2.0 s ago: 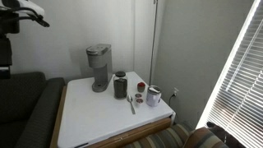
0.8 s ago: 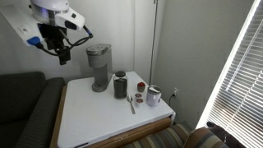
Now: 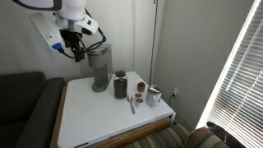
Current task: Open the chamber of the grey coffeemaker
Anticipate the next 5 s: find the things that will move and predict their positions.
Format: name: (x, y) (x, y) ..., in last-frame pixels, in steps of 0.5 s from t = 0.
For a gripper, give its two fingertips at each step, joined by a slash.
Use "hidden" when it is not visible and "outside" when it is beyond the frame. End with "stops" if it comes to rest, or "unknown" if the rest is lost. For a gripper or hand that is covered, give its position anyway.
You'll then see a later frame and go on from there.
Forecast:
gripper: (78, 61)/(68, 48) (90, 65)/(78, 55) (95, 62)/(83, 54) (95, 61)/(84, 55) (97, 61)/(92, 59) (96, 59)/(96, 59) (96, 58)/(96, 58) (95, 58)/(95, 58) (95, 58)/(95, 57) (96, 56)/(96, 56) (96, 51)/(95, 51)

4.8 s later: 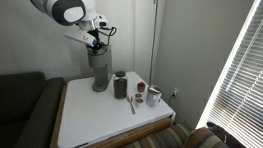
grey coffeemaker lid: (97, 50) (97, 49) (97, 49) (97, 48) (97, 46) (97, 45) (96, 44) (96, 45) (96, 46) stops
gripper: (96, 53)/(96, 53) (95, 49)/(95, 49) (93, 49)/(93, 49) (94, 48)/(94, 48) (94, 46)/(94, 46) (93, 44)/(93, 44) (92, 40)/(92, 40) (92, 37)/(92, 37) (96, 37)/(96, 37) (99, 43)/(99, 43) (90, 44)/(90, 44)

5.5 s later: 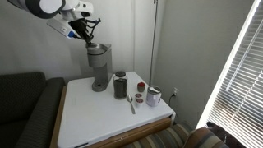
gripper: (90, 44)/(90, 44) (93, 48)/(93, 48) (89, 49)/(89, 49) (92, 49)/(92, 49) (93, 48)/(93, 48) (93, 45)/(93, 45) (92, 43)/(92, 43) (91, 36)/(91, 36) (91, 34)/(90, 34) (100, 38)/(100, 38) (93, 44)/(93, 44)

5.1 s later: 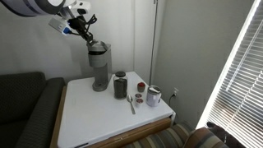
gripper: (92, 44)/(92, 44) (90, 43)/(90, 43) (91, 43)/(91, 43) (92, 42)/(92, 42) (93, 41)/(93, 41) (93, 39)/(93, 39) (93, 37)/(93, 37) (93, 35)/(93, 35) (94, 32)/(94, 32) (94, 31)/(94, 31) (95, 30)/(94, 30)

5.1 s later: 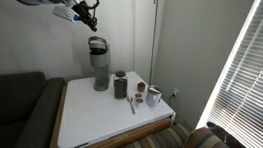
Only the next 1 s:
gripper: (95, 30)/(94, 29) (94, 24)/(86, 22) (86, 20)/(74, 15)

